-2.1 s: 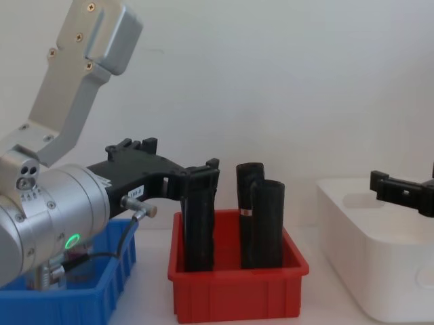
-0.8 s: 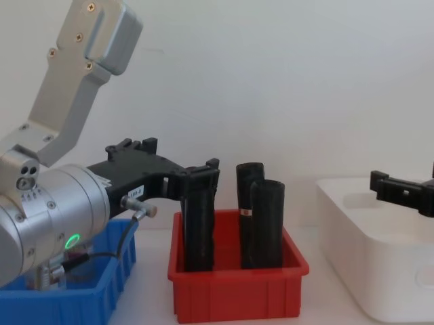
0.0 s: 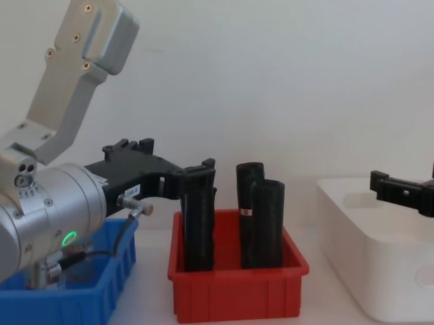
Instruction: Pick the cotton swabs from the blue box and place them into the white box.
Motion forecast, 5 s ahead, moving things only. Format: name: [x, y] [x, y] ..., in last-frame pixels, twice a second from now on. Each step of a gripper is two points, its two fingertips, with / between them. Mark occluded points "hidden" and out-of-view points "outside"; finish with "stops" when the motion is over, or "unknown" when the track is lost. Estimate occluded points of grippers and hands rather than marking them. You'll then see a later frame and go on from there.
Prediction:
clear swab jar with light blue lid: [47, 284] [47, 284] [47, 284] [47, 284] [47, 283] [47, 283] [50, 270] [64, 229] [101, 183] [155, 153] [186, 137]
left gripper: [210, 169]/[147, 146] [168, 178]/[108, 161] [115, 200]/[58, 189] [86, 229]/[31, 220] [77, 240]/[29, 233] [68, 251]/[28, 245] [66, 244]/[29, 239] [81, 201]/[44, 196] [118, 153]/[82, 147] [174, 116]/[140, 113] [206, 98]/[173, 97]
right gripper: [376, 181]/[433, 171] [376, 181]/[433, 171] [376, 181]/[433, 171] [376, 181]/[433, 171] [376, 181]/[433, 171] [376, 181]/[433, 171] [376, 181]/[433, 171] [376, 181]/[433, 171] [376, 181]/[433, 171] [376, 181]/[433, 171] [356, 179]/[414, 166]

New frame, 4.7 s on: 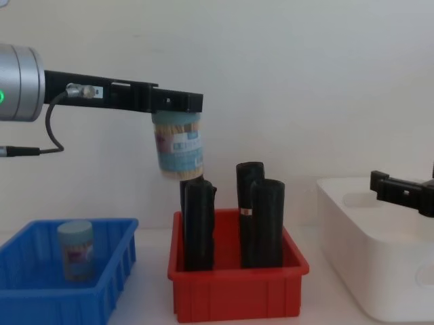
clear swab jar with light blue lid: [178, 142] [192, 134] [206, 127] [208, 126] [208, 126] [208, 126] [207, 125] [207, 124] [244, 123] [297, 125] [354, 144]
left gripper: [197, 103]/[163, 102] [213, 94]/[179, 93] [228, 85]/[194, 85] [230, 84]/[196, 84] [231, 83]/[197, 84] [231, 83]/[193, 83] [234, 84]/[185, 82] [236, 84]/[177, 81] stops
right gripper: [376, 181]/[433, 171] [343, 177]/[401, 162] [310, 174]/[368, 154] [249, 161]/[304, 137] [215, 153]/[268, 127] [199, 148]/[248, 123] [195, 144]/[240, 123] [192, 140]/[231, 123] [229, 140]/[267, 125] [281, 144]/[320, 130] [337, 160]/[376, 149]

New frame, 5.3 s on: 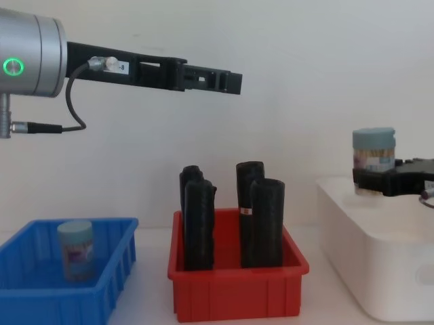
clear swab jar with light blue lid: [374, 162] [375, 185] hidden hidden hidden hidden hidden hidden hidden hidden hidden
left gripper: [237, 84]/[175, 81] [237, 84]/[175, 81] [237, 84]/[175, 81] [235, 92]/[174, 87] [234, 100]/[172, 93] [226, 126]/[165, 113] [219, 153]/[158, 133] [214, 168]/[152, 145] stops
right gripper: [357, 177]/[395, 167] [361, 198]/[397, 190] [357, 209]/[406, 197] [359, 206]/[409, 193] [361, 203]/[412, 190] [367, 197]/[421, 184] [372, 190]/[430, 178] [375, 183]/[433, 172] [375, 181]/[433, 170] [361, 188]/[419, 175] [326, 194]/[379, 178]

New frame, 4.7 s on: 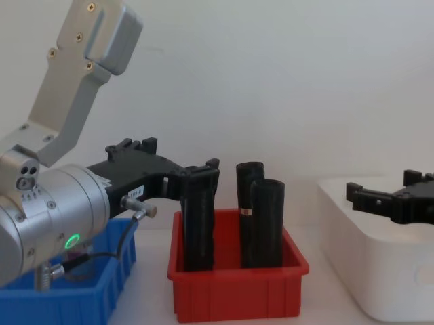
black roll of garbage bags: [266, 236] [266, 236] [266, 236] [266, 235] [264, 228] [269, 192] [296, 138] [345, 122] [389, 139] [403, 206] [403, 261]
right gripper: [352, 192]/[410, 178] [309, 195]/[358, 179] [276, 198]/[321, 180] [250, 201]/[288, 185] [244, 198]/[273, 183] [254, 156]/[282, 146] [282, 96]/[314, 91] [330, 78]/[364, 74] [370, 90]/[406, 86] [381, 101]/[427, 93] [380, 105]/[433, 93]

